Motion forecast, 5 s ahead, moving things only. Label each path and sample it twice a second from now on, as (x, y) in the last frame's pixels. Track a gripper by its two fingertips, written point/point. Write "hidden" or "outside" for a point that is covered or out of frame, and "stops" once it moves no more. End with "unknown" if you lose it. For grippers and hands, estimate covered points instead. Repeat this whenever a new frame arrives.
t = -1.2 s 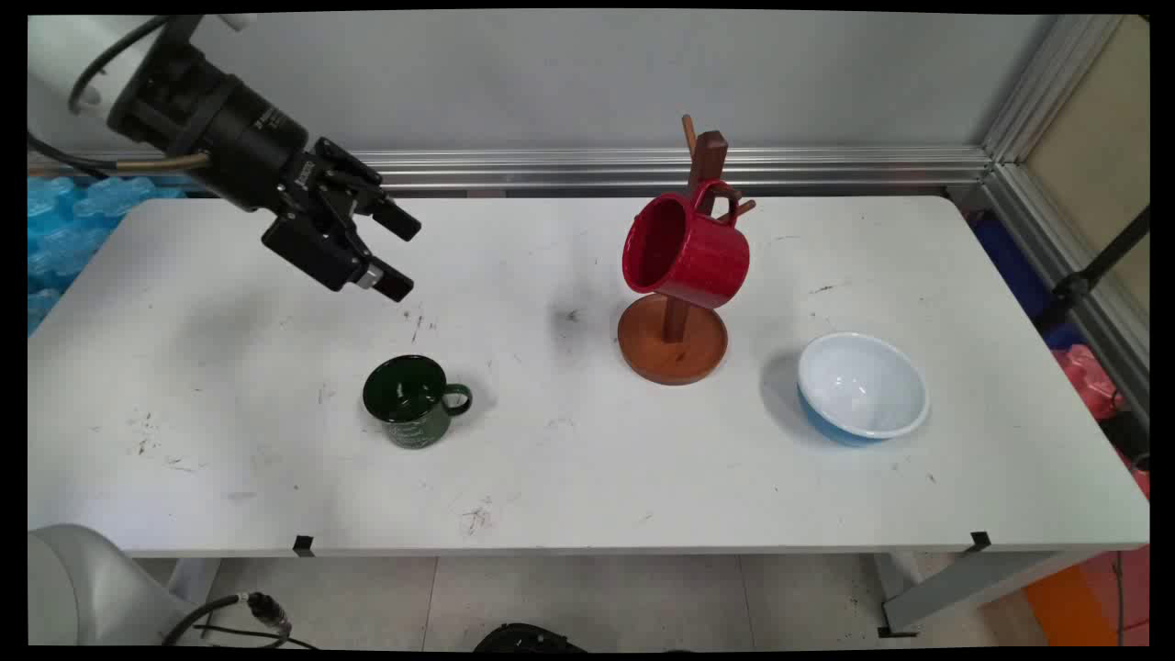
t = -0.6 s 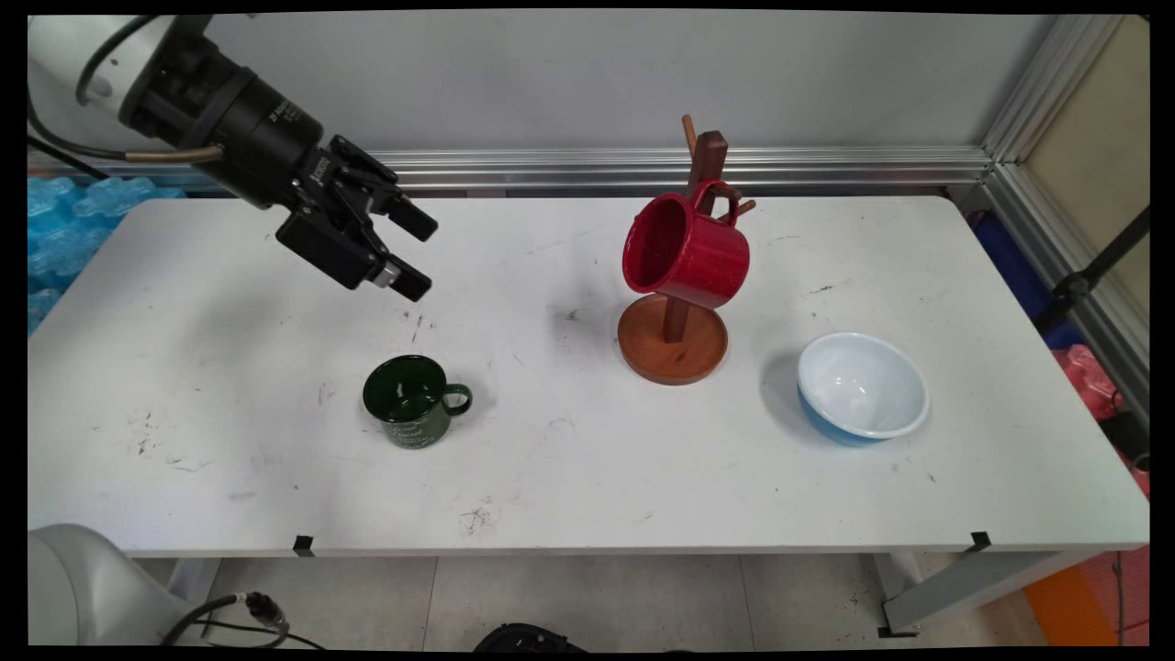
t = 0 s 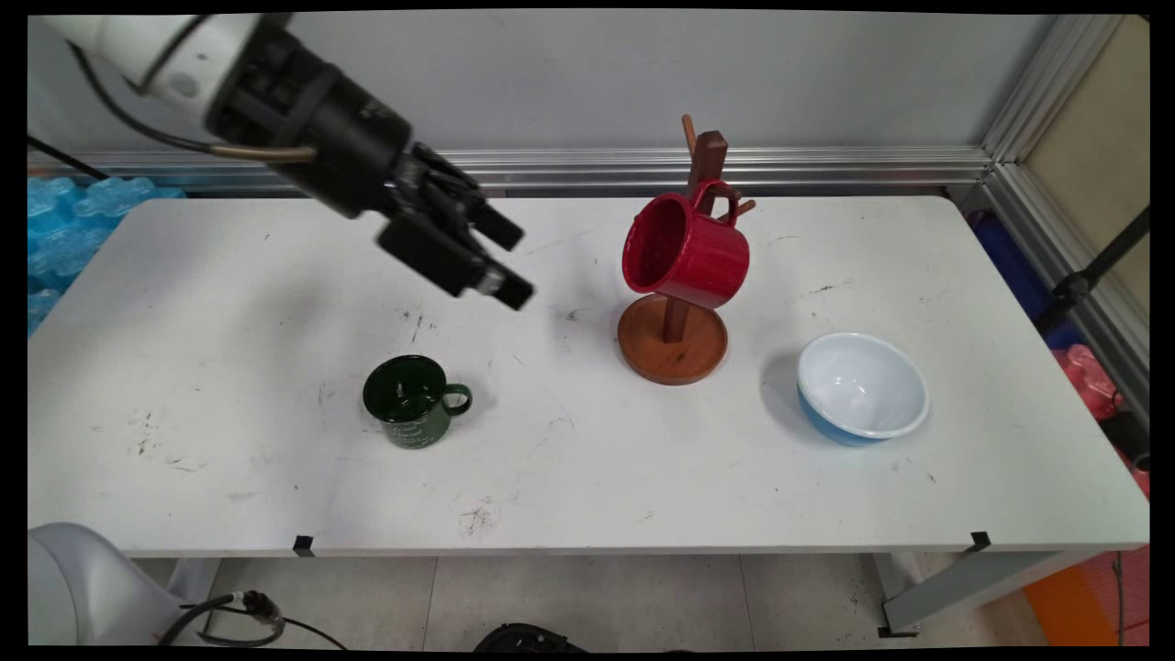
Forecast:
red mug: (687, 248) (687, 248) (687, 248) (687, 248) (687, 248) (688, 248) (696, 248) (696, 247) (713, 262) (731, 281) (673, 277)
black robot gripper: (525, 297)/(518, 239) (597, 305)/(581, 251) (668, 313)/(645, 263) (703, 302)/(677, 255) (722, 293)/(699, 252) (723, 282)/(707, 259) (716, 268)/(709, 260) (716, 269)/(709, 260) (732, 284)/(725, 274) (749, 305)/(741, 294) (688, 302)/(680, 292)

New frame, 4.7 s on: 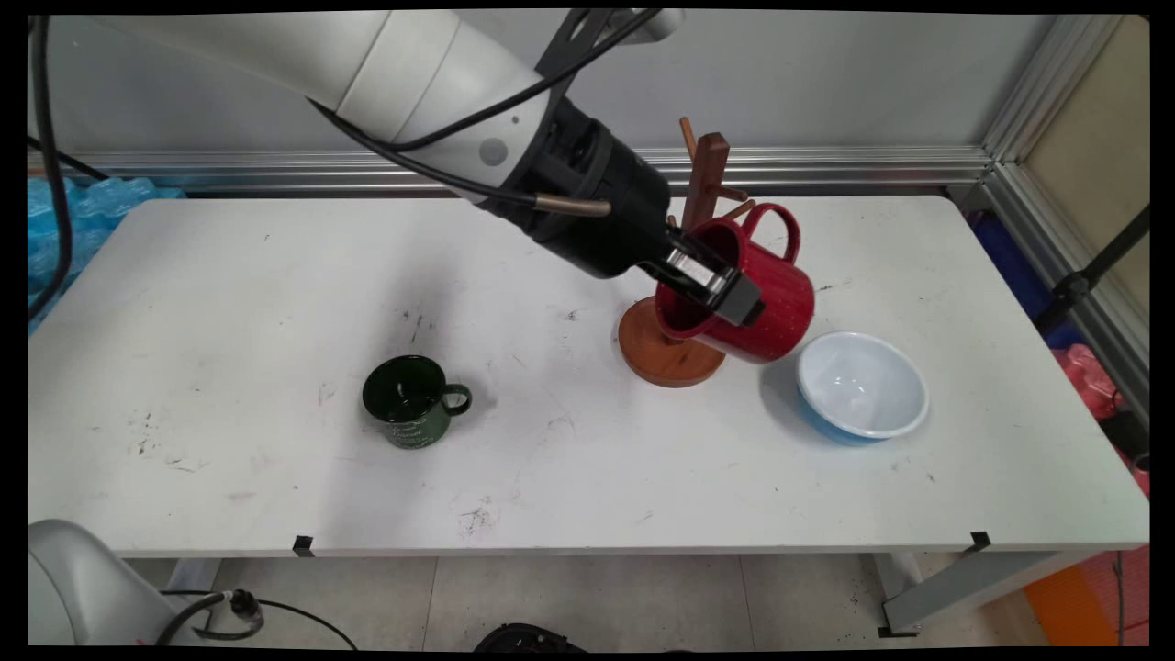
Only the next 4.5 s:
red mug: (736, 288) (641, 271) (546, 254) (464, 240) (430, 242) (420, 264) (423, 289) (437, 309) (448, 320) (452, 321)
black robot gripper: (755, 312)/(745, 301) (655, 297)/(647, 287) (555, 282)/(548, 272) (468, 271)/(463, 262) (430, 277)/(428, 268) (423, 298)/(421, 289) (431, 320)/(429, 311) (448, 336)/(447, 327) (467, 348)/(457, 327) (479, 356)/(457, 316)

